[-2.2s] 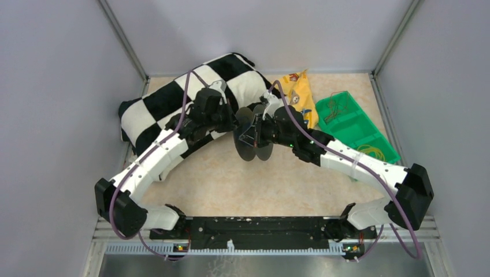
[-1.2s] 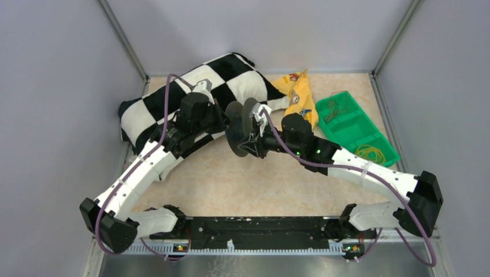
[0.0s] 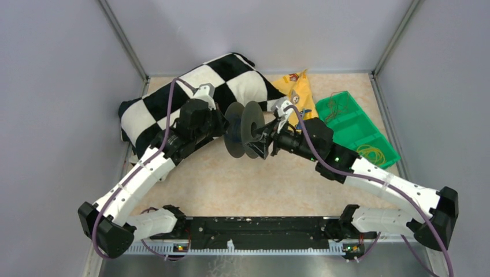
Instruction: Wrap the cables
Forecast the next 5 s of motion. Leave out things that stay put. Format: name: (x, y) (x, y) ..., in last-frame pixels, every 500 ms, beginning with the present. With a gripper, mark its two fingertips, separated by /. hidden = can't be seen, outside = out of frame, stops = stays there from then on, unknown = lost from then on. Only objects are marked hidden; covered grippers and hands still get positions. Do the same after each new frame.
dark grey cable spool: (244, 130) (258, 149) (274, 158) (280, 158) (278, 158) (282, 160) stops
thin dark cable: (240, 129) hidden hidden (313, 178) (313, 177) (315, 168) (319, 165) (316, 165) (314, 164) (316, 165) (315, 160)
robot's left gripper: (230, 123)/(230, 123) (244, 138)/(244, 138) (262, 146)/(262, 146) (265, 146)/(265, 146) (261, 148)/(262, 148) (256, 151)/(260, 152) (251, 152)/(258, 152) (243, 137)/(252, 139) (266, 152)/(274, 154) (267, 156)/(275, 159) (268, 159)/(276, 161)
robot's right gripper: (245, 141)/(254, 130) (304, 131)/(322, 131) (310, 135)/(329, 136) (310, 139)/(329, 140) (310, 141)/(329, 142) (310, 141)/(329, 143) (310, 141)/(329, 143) (312, 151)/(328, 156) (315, 164)/(322, 175) (322, 158)/(326, 168) (322, 155)/(323, 156)

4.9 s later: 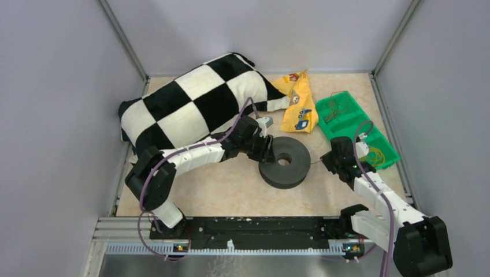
thin dark cable: (315, 162) (308, 147) (303, 140) (300, 138) (300, 138) (302, 138) hidden hidden hidden (317, 146) (318, 147)
robot's left gripper: (268, 159)/(275, 161) (271, 158)/(278, 161) (274, 158)/(281, 160) (274, 157)/(281, 160) (274, 157)/(281, 160) (272, 145)/(280, 149) (264, 134)/(274, 139) (261, 132)/(271, 137) (259, 133)/(269, 138) (256, 130)/(267, 134) (239, 123)/(258, 129)
robot's right gripper: (323, 157)/(323, 158) (310, 143)/(310, 143) (302, 137)/(302, 137) (299, 137)/(300, 137) (297, 135)/(301, 136) (295, 130)/(302, 132) (281, 134)/(288, 135) (273, 132)/(282, 133) (264, 135)/(273, 135) (259, 124)/(268, 124) (275, 108)/(297, 107)

